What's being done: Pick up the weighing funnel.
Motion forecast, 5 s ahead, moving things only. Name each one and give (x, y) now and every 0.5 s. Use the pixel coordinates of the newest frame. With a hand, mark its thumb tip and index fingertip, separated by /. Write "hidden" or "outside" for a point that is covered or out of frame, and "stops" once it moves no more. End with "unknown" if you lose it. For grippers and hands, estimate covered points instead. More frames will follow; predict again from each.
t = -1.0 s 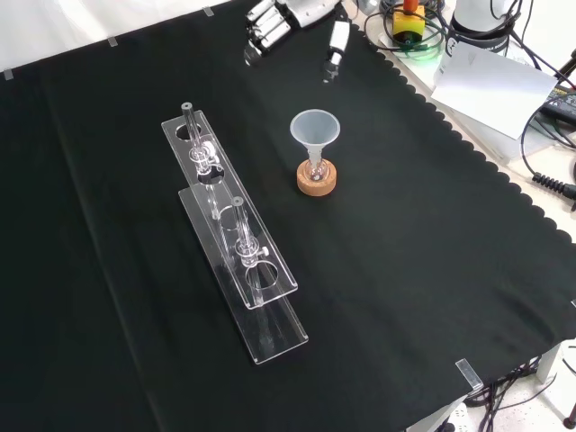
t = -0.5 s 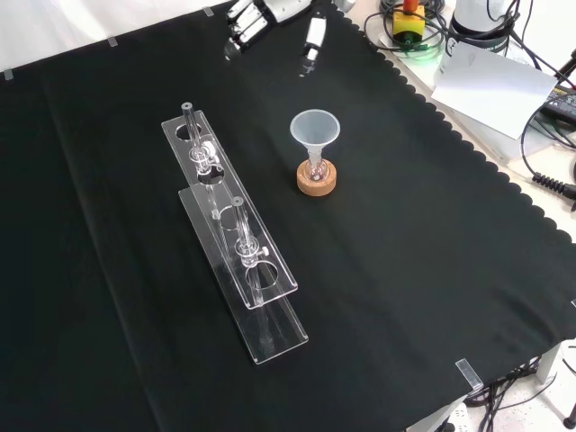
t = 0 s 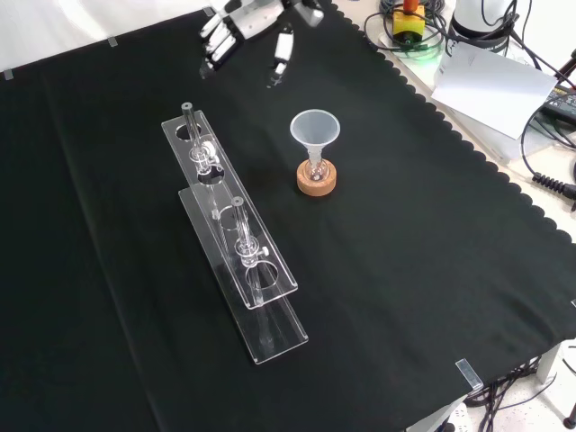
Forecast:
small glass weighing funnel: (208, 151) (208, 151) (208, 151) (208, 151) (208, 151) (208, 151) (208, 151) (208, 150) (208, 150) (208, 149) (206, 138)
white five-fingered robot hand: (272, 85)/(204, 75) (246, 108)/(184, 101) (242, 119)/(184, 112) (239, 130)/(183, 123) (236, 139)/(183, 132) (233, 142)/(183, 135) (230, 144)/(184, 137) (229, 146)/(185, 140) (227, 148)/(186, 142) (226, 149)/(188, 144) (224, 139)/(186, 134)

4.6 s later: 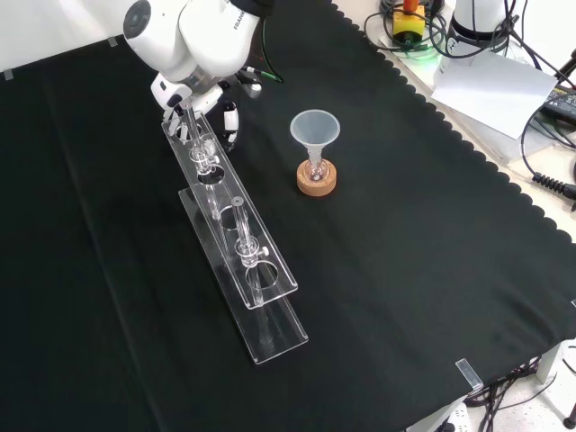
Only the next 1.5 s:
small glass weighing funnel: (208, 149) (206, 136) (206, 120) (213, 101)
white five-fingered robot hand: (226, 149)/(188, 145) (224, 136)/(185, 131) (224, 120)/(185, 116) (233, 100)/(193, 96)

